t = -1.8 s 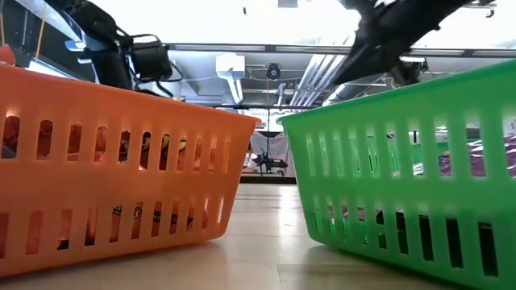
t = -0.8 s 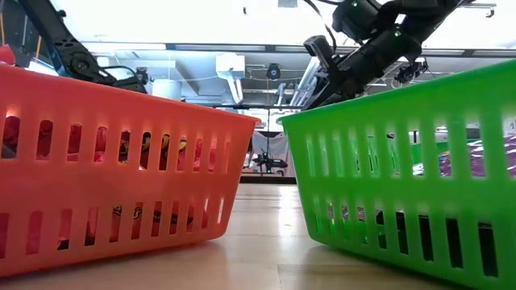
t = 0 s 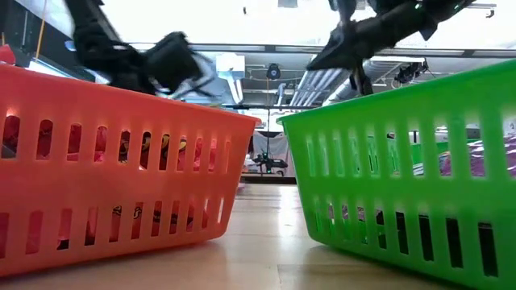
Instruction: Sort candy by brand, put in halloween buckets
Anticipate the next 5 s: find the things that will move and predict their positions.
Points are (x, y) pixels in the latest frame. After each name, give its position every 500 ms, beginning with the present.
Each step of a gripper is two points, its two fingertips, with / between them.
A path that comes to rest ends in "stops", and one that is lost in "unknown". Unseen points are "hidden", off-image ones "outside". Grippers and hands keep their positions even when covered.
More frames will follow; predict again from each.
purple candy packet: (228, 186) (295, 192) (295, 192) (296, 192) (299, 192) (299, 172) (375, 79) (437, 70) (435, 153) (423, 157) (423, 157)
robot's left gripper: (201, 198)/(201, 198) (300, 174)/(300, 174) (259, 166)/(259, 166) (270, 169)/(270, 169) (276, 196)/(276, 196) (274, 186)/(274, 186) (240, 101)/(240, 101) (239, 87)/(239, 87) (239, 86)/(239, 86) (182, 124)/(182, 124) (133, 152)/(133, 152)
robot's right gripper: (305, 80)/(305, 80) (356, 116)/(356, 116) (354, 156)/(357, 160) (325, 186)/(346, 205) (296, 190)/(314, 208) (302, 183)/(303, 183) (349, 64)/(349, 64) (514, 26)/(514, 27) outside/(504, 65) (438, 105)/(449, 120) (389, 167)/(389, 167)

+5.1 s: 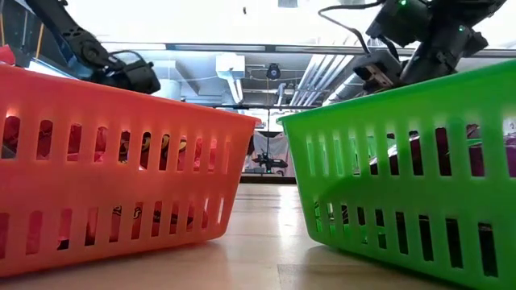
robot's left gripper: (126, 154)/(126, 154) (125, 163)/(125, 163) (121, 180)/(121, 180) (152, 193)/(152, 193) (250, 190)/(250, 190) (281, 148)/(281, 148) (247, 95)/(247, 95) outside outside outside outside
robot's right gripper: (377, 165)/(377, 165) (370, 163)/(370, 163) (356, 151)/(356, 151) (352, 148)/(352, 148) (338, 136)/(338, 136) (340, 129)/(341, 130) (306, 146)/(308, 162) (292, 195)/(276, 191) (289, 213)/(285, 210) (278, 178)/(278, 178) (288, 183)/(280, 186)

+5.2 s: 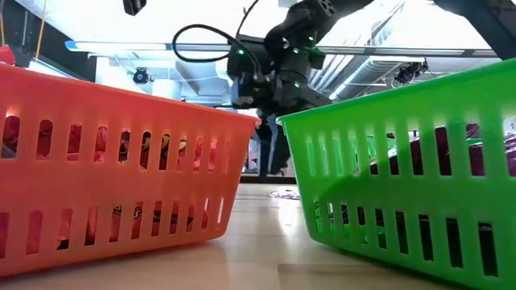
purple candy packet: (289, 194) (290, 194) (287, 194) (283, 194) (279, 176) (308, 89) (416, 23) (414, 79) (412, 135) (411, 147) (411, 147)
robot's left gripper: outside outside outside outside outside outside (198, 2)/(198, 2) (201, 6)/(201, 6) (200, 5)/(200, 5) (200, 5)/(200, 5) (206, 20)/(206, 20)
robot's right gripper: (270, 183)/(262, 185) (283, 205)/(275, 207) (275, 186)/(268, 188) (278, 203)/(271, 204) (278, 197)/(278, 197) (297, 92)/(297, 92) outside (451, 47)/(451, 47) (456, 58)/(442, 76) outside/(511, 78) outside

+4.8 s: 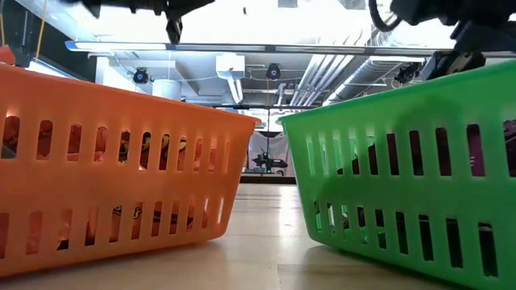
robot's left gripper: outside (176, 34)/(176, 34) (158, 53)/(158, 53) (145, 49)/(145, 49) (145, 49)/(145, 49) (145, 49)/(145, 49) (134, 21)/(134, 21) (123, 44)/(123, 44) (121, 47)/(121, 47) (81, 27)/(81, 27) (103, 42)/(103, 42)
robot's right gripper: outside (438, 59)/(438, 59) (392, 52)/(392, 52) (364, 51)/(364, 51) (396, 60)/(396, 60) (397, 68)/(397, 68) (400, 113)/(400, 113) stops

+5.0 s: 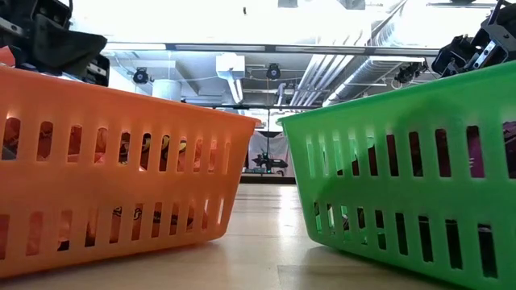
robot's left gripper: (103, 42)/(103, 42) (110, 48)/(110, 48) stops
robot's right gripper: (400, 114)/(400, 114) (400, 114)/(400, 114) (401, 110)/(401, 110) (408, 82)/(408, 82) (406, 86)/(406, 86) stops

